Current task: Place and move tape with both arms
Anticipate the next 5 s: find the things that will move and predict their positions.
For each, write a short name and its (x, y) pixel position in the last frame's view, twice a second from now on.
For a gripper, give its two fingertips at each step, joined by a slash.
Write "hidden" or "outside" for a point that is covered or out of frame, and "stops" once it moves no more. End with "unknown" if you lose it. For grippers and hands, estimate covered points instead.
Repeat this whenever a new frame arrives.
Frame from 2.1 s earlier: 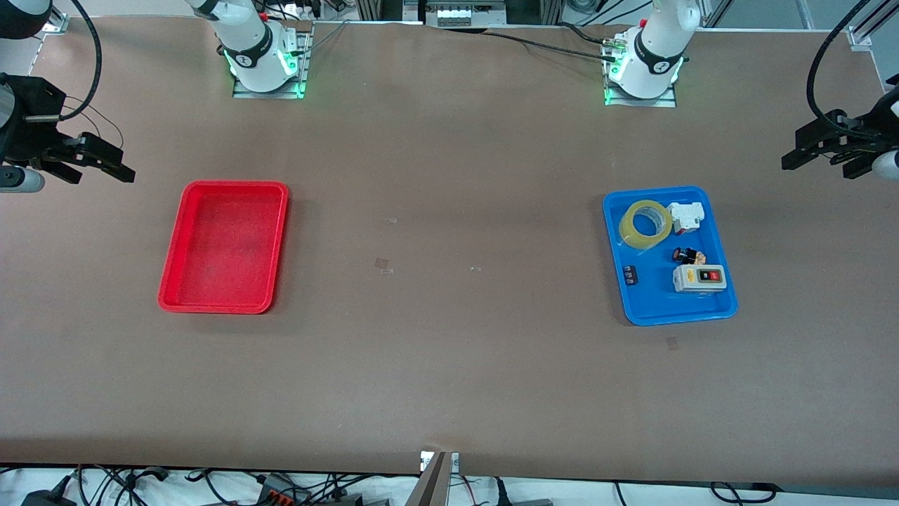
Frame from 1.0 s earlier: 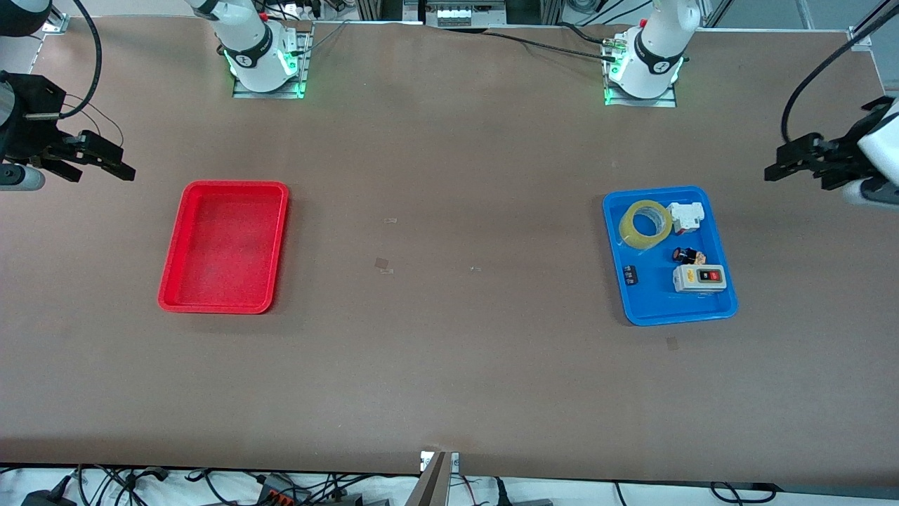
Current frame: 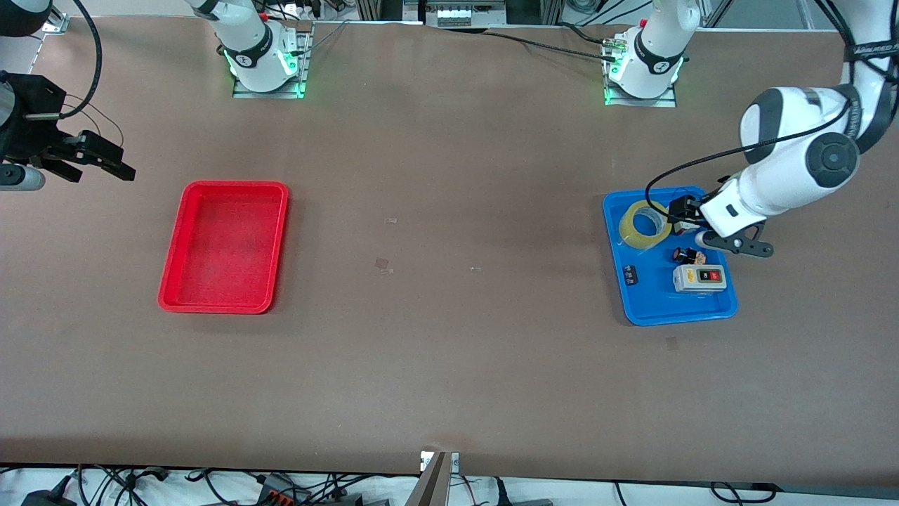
yellow tape roll: (645, 225) (645, 225) (645, 225) (644, 228) (603, 228) (496, 225) (468, 229) (442, 232) stops
robot's left gripper: (674, 217)/(714, 225) (658, 222)/(695, 230) (651, 225)/(674, 229) (669, 227)/(678, 228) (617, 222)/(626, 221) (502, 219)/(511, 217) (453, 224)/(466, 218) (470, 224)/(505, 208) (578, 223)/(619, 207) (694, 178)/(740, 174) (767, 157)/(821, 163)
robot's right gripper: (71, 173)/(124, 173) (71, 173)/(124, 173) (71, 173)/(124, 174) (72, 173)/(125, 174) (72, 174)/(125, 174) (82, 176)/(135, 175) (85, 177)/(137, 176) (92, 184)/(143, 183) (182, 220)/(225, 214) (294, 245)/(335, 236) (381, 236)/(420, 234)

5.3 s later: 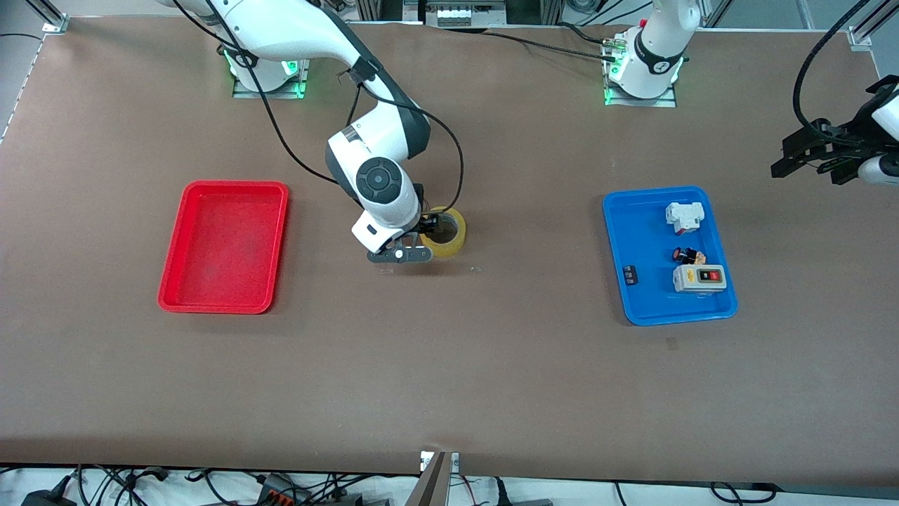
yellow tape roll: (442, 232) (442, 232) (442, 232) (408, 248) (302, 264) (245, 252) (225, 243) stops
robot's right gripper: (391, 234)/(428, 233) (410, 225)/(446, 224) (412, 228)/(438, 227) (415, 237)/(423, 238) (276, 259)/(285, 261) (193, 241)/(202, 243) (199, 235)/(207, 237) (188, 232)/(213, 236) (106, 214)/(155, 221) (79, 223)/(132, 229) (43, 236)/(98, 240)

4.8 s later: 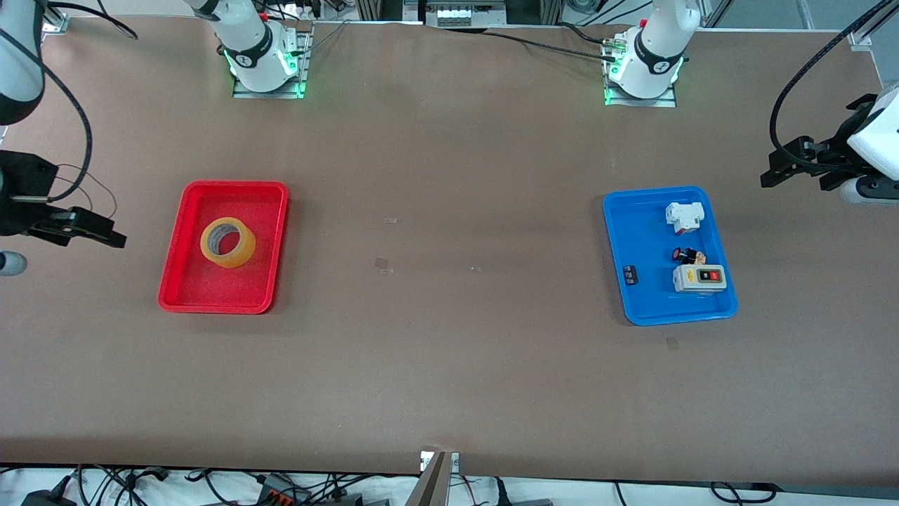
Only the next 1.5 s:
robot's right gripper: (60, 236)/(114, 240) (41, 236)/(96, 239) (59, 216)/(113, 219) (66, 190)/(118, 192)

